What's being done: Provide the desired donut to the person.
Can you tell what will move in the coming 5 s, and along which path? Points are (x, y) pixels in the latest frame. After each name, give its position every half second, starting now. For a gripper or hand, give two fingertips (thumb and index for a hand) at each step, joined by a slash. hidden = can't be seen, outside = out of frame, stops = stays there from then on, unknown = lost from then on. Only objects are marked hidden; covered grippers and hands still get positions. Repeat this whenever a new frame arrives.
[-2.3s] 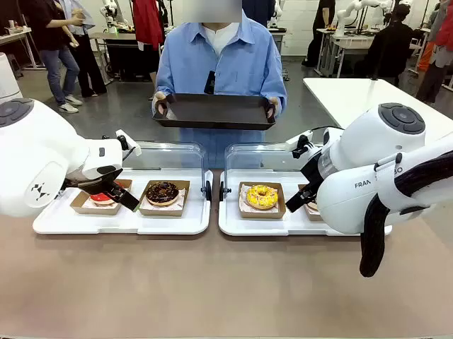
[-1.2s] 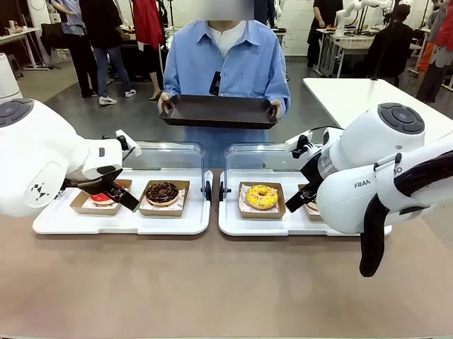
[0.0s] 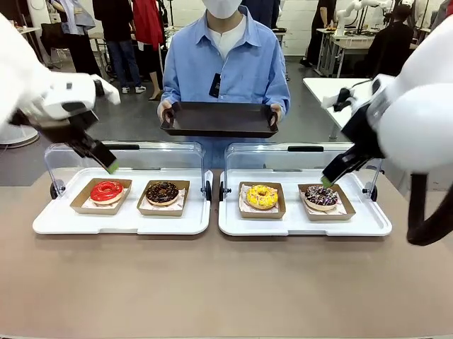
hand on the right: (272, 107)/(271, 124) (272, 107)/(271, 124) (271, 107)/(271, 125) (271, 108)/(271, 125) (270, 109)/(271, 124) (270, 110)/(270, 124) (268, 110)/(270, 124) (269, 110)/(271, 125) (278, 112)/(282, 130) (298, 113)/(303, 134) (319, 115)/(323, 138)
robot's left gripper: (114, 172)/(88, 156) (95, 147)/(68, 132) (97, 151)/(70, 136) (92, 146)/(77, 135) (38, 138)/(48, 124) outside/(8, 130) outside stops
robot's right gripper: (354, 169)/(326, 184) (382, 136)/(350, 152) (380, 142)/(348, 157) (382, 138)/(376, 155) (430, 135)/(447, 153) outside outside outside stops

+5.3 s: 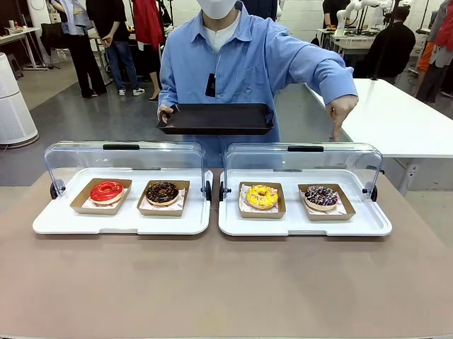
black serving tray: (215, 119) (209, 120) (203, 121) (208, 121) (214, 119) (217, 119) stops
hand on the left: (173, 111)/(166, 122) (167, 112)/(160, 123) (161, 112)/(154, 124) (166, 112)/(159, 124) (171, 109)/(164, 121) (174, 109)/(167, 120) stops
robot's right gripper: outside outside outside (424, 151)/(448, 177) (394, 184)/(413, 210) (382, 200)/(400, 226) (381, 198)/(399, 224) (365, 200)/(381, 227) (345, 206)/(354, 231) (340, 204)/(348, 227) (341, 204)/(348, 228)

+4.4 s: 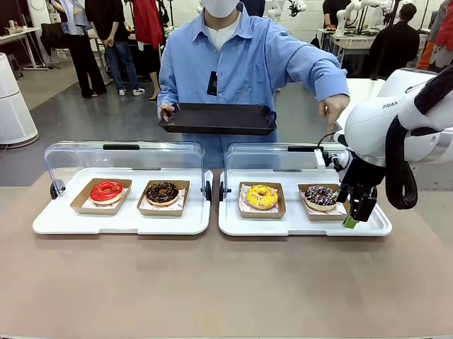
purple sprinkled donut in paper box: (326, 201) (326, 201) (326, 201) (326, 201) (326, 201) (326, 201) (326, 201) (325, 201) (323, 197) (325, 192) (336, 180)
hand on the right: (323, 114)/(328, 138) (323, 114)/(328, 138) (322, 114)/(328, 138) (321, 114)/(328, 137) (321, 114)/(328, 138) (322, 114)/(328, 138) (323, 115)/(328, 138) (323, 115)/(328, 138) (323, 115)/(328, 138) (316, 114)/(321, 134) (300, 113)/(303, 124)
robot's right gripper: (341, 204)/(348, 227) (341, 204)/(348, 228) (343, 203)/(351, 225) (344, 194)/(352, 214) (343, 198)/(351, 219) (343, 201)/(351, 222) (343, 207)/(349, 224) (343, 210)/(348, 223) (344, 216)/(345, 217) (343, 212)/(344, 212) (365, 207)/(365, 207)

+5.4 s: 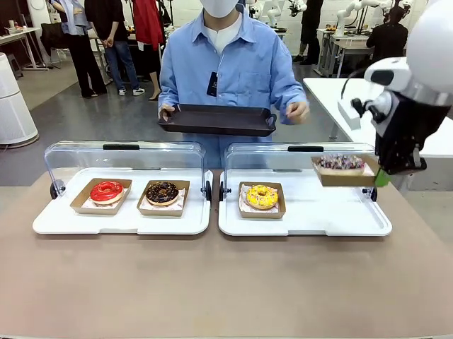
purple sprinkled donut in paper box: (345, 170) (342, 163) (339, 155) (337, 150) (337, 150) (337, 150) (330, 144) (310, 132) (284, 118) (258, 104) (257, 117)
black serving tray: (217, 120) (217, 117) (217, 115) (213, 117) (209, 129) (210, 135) (211, 135) (211, 134) (211, 132) stops
hand on the left: (174, 109)/(166, 120) (173, 106)/(165, 117) (172, 104)/(164, 114) (164, 104)/(157, 117) (150, 112)/(145, 130) (145, 117)/(143, 136) (146, 117)/(144, 137) (146, 116)/(145, 136) (146, 114)/(145, 133) stops
hand on the right: (287, 112)/(290, 117) (281, 110)/(284, 117) (275, 109)/(279, 118) (274, 111)/(276, 123) (279, 119)/(279, 136) (281, 123)/(281, 141) (282, 124)/(283, 141) (283, 122)/(283, 140) (284, 120)/(282, 138) stops
robot's right gripper: (379, 184)/(379, 184) (366, 161)/(366, 162) (370, 163)/(370, 163) (370, 163)/(370, 163) (370, 163)/(370, 163) (370, 163)/(370, 163) (368, 161)/(368, 162) (318, 126)/(318, 127) (275, 107)/(275, 107) (276, 110)/(276, 110) (281, 127)/(281, 127)

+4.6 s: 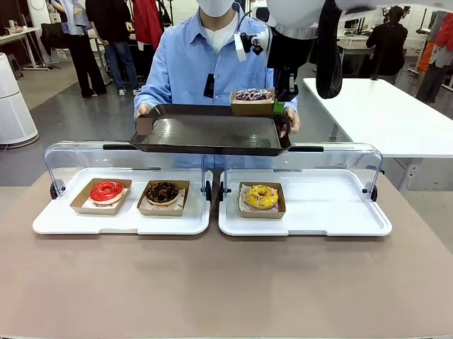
purple sprinkled donut in paper box: (253, 102) (258, 121) (257, 124) (256, 124) (256, 124) (256, 124) (254, 124) (255, 121) (257, 115) (260, 109) (261, 118)
black serving tray: (211, 130) (212, 129) (212, 129) (211, 127) (211, 127) (210, 128) (207, 128) (209, 126) (213, 120) (220, 113) (225, 120)
hand on the left: (146, 112)/(144, 131) (147, 112)/(146, 131) (148, 112)/(147, 131) (147, 111)/(146, 130) (146, 111)/(145, 131) (145, 112)/(145, 131) (142, 113)/(142, 132) (143, 111)/(143, 130) (151, 106)/(150, 124) (166, 101)/(164, 116) (173, 107)/(172, 122)
hand on the right: (285, 117)/(282, 136) (287, 119)/(283, 135) (288, 119)/(283, 135) (287, 118)/(283, 133) (286, 117)/(282, 132) (285, 116)/(282, 131) (282, 113)/(285, 129) (282, 111)/(286, 127) (281, 104)/(286, 121) (278, 99)/(285, 116) (275, 108)/(281, 121)
robot's right gripper: (277, 113)/(278, 114) (281, 129)/(281, 130) (278, 130)/(281, 140) (276, 127)/(282, 141) (274, 123)/(282, 142) (273, 122)/(281, 141) (302, 112)/(313, 129) (383, 113)/(410, 134) (411, 126)/(431, 150) (401, 140)/(414, 162) (404, 137)/(418, 160)

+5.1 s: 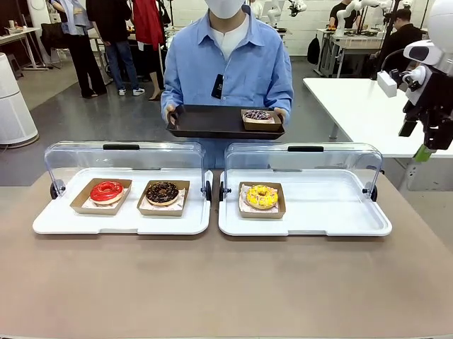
hand on the left: (174, 109)/(173, 124) (175, 108)/(175, 123) (176, 109)/(176, 124) (176, 109)/(176, 124) (177, 109)/(176, 124) (177, 109)/(176, 124) (165, 104)/(167, 120) (134, 99)/(139, 119) (101, 106)/(102, 128) (79, 110)/(76, 135) (75, 112)/(72, 136)
robot's right gripper: (404, 137)/(418, 160) (404, 137)/(418, 160) (400, 140)/(419, 162) (406, 142)/(440, 157) (440, 115)/outside (439, 127)/outside (439, 141)/outside stops

